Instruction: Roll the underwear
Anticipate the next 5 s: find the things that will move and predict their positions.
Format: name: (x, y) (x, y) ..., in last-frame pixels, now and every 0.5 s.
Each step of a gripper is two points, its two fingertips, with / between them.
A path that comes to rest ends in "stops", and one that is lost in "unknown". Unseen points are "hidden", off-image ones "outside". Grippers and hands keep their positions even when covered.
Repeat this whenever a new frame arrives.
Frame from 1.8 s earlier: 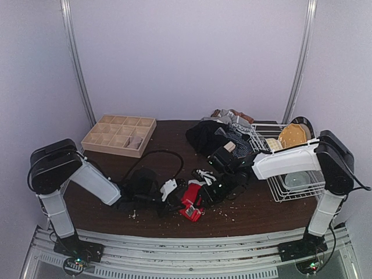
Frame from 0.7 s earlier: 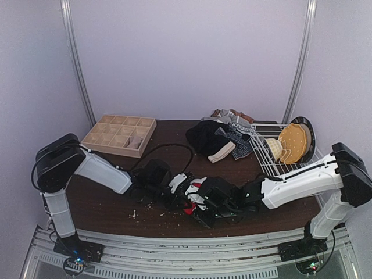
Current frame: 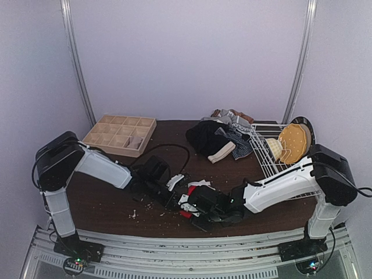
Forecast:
red underwear with white waistband: (194, 200) (192, 209) (191, 212) (194, 213) (198, 213) (202, 213) (203, 213) (202, 214) (201, 217) stops
left gripper: (182, 210)/(185, 207) (173, 213)/(178, 210) (157, 210)/(162, 203) (159, 218)/(162, 213) (175, 227)/(175, 223) (189, 229)/(190, 225) (194, 224)/(195, 221) (191, 224)/(193, 221) (191, 226)/(193, 224) (190, 227)/(194, 224) (183, 225)/(187, 220)
right gripper: (191, 223)/(208, 232) (191, 221)/(208, 229) (189, 221)/(198, 225) (191, 220)/(194, 223) (195, 220)/(197, 223) (198, 220)/(201, 223) (200, 220)/(202, 223) (201, 219)/(203, 222) (201, 223)/(209, 228) (202, 229)/(215, 236) (203, 229)/(213, 235)

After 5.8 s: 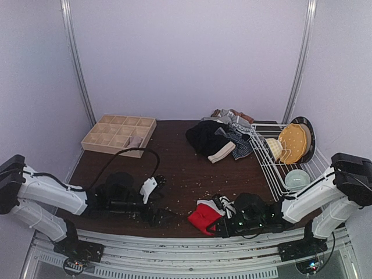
left gripper: (170, 221)/(176, 214) (184, 220)/(189, 215) (195, 223)/(199, 220) (197, 221)/(201, 218) (197, 218)/(199, 216) (197, 216)/(199, 214) (195, 216)/(198, 213) (195, 215)/(197, 213) (191, 215)/(194, 213) (185, 216)/(190, 212) (194, 215)/(199, 210)
right gripper: (206, 228)/(210, 232) (204, 226)/(207, 230) (204, 226)/(207, 230) (202, 226)/(205, 230) (203, 224)/(206, 228) (204, 223)/(208, 228) (199, 228)/(206, 234) (196, 231)/(205, 238) (198, 228)/(206, 235) (200, 224)/(204, 229) (201, 223)/(204, 226)

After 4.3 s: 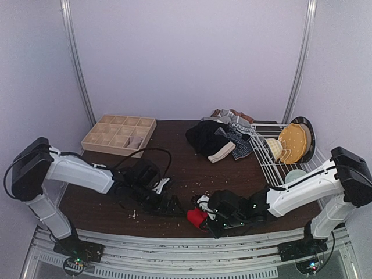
red underwear with white waistband: (201, 218) (205, 217) (206, 217) (204, 217) (201, 217) (199, 217) (198, 217) (200, 215) (199, 213) (197, 211) (196, 210)
left gripper: (182, 216)/(187, 213) (192, 215)/(196, 210) (200, 218)/(203, 215) (198, 218)/(201, 216) (194, 218)/(197, 216) (193, 219)/(196, 216) (194, 219)/(197, 217) (184, 215)/(189, 211) (184, 213)/(190, 208) (194, 215)/(198, 210) (195, 213)/(198, 209)
right gripper: (200, 225)/(205, 230) (201, 223)/(204, 227) (202, 223)/(204, 226) (200, 222)/(207, 229) (198, 221)/(211, 233) (196, 225)/(212, 237) (200, 224)/(212, 236) (202, 221)/(208, 229) (200, 217)/(202, 221) (196, 215)/(198, 219) (195, 215)/(197, 218)

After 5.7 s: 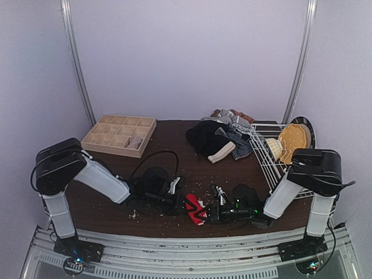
red underwear with white waistband: (196, 209) (196, 208) (196, 206) (196, 205) (196, 205) (193, 202) (190, 199) (189, 198) (189, 198) (180, 185) (145, 137)
left gripper: (195, 210)/(198, 208) (196, 209)/(198, 206) (196, 207)/(198, 205) (196, 206)/(199, 204) (196, 207)/(199, 204) (194, 208)/(196, 204) (193, 207)/(194, 202) (194, 200)/(195, 197) (193, 199)/(195, 197) (183, 187)/(185, 184) (146, 138)/(148, 135)
right gripper: (194, 214)/(196, 217) (195, 213)/(199, 218) (197, 213)/(201, 220) (198, 212)/(203, 220) (199, 210)/(203, 220) (196, 208)/(200, 216) (193, 206)/(198, 213) (192, 205)/(196, 212) (192, 207)/(196, 214) (199, 207)/(203, 214) (210, 191)/(215, 198)

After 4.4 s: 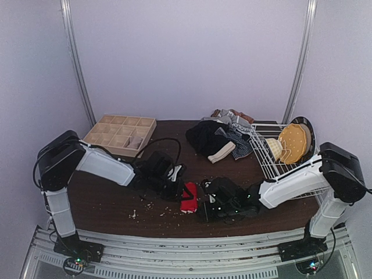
red underwear with white waistband: (189, 198) (153, 147) (131, 134) (121, 135) (118, 137) (119, 139) (119, 140) (119, 141) stops
left gripper: (192, 199)/(194, 196) (154, 149)/(157, 146) (132, 135)/(135, 133) (122, 137)/(125, 134) (118, 139)/(121, 137) (120, 142)/(123, 140) (120, 144)/(123, 141) (120, 145)/(124, 143) (118, 147)/(125, 146) (116, 148)/(125, 148) (112, 135)/(119, 134)
right gripper: (196, 211)/(201, 219) (207, 194)/(212, 201) (209, 192)/(215, 199) (211, 199)/(216, 204) (209, 201)/(215, 207) (208, 202)/(215, 208) (208, 203)/(214, 209) (208, 203)/(214, 209) (208, 203)/(214, 208) (208, 202)/(215, 207) (209, 199)/(216, 206)

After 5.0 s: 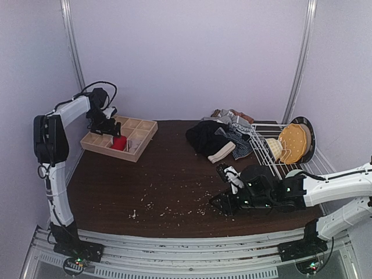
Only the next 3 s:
left gripper: (112, 136)/(120, 136) (109, 123)/(114, 119) (98, 124)/(102, 118) (92, 119)/(92, 110) (84, 112)/(82, 100) (94, 138)/(93, 126) (108, 169)/(108, 157)
right gripper: (209, 201)/(215, 207) (215, 184)/(221, 193) (239, 161)/(240, 174) (254, 128)/(248, 147) (281, 79)/(273, 99) (280, 110)/(278, 124) (271, 159)/(275, 167)

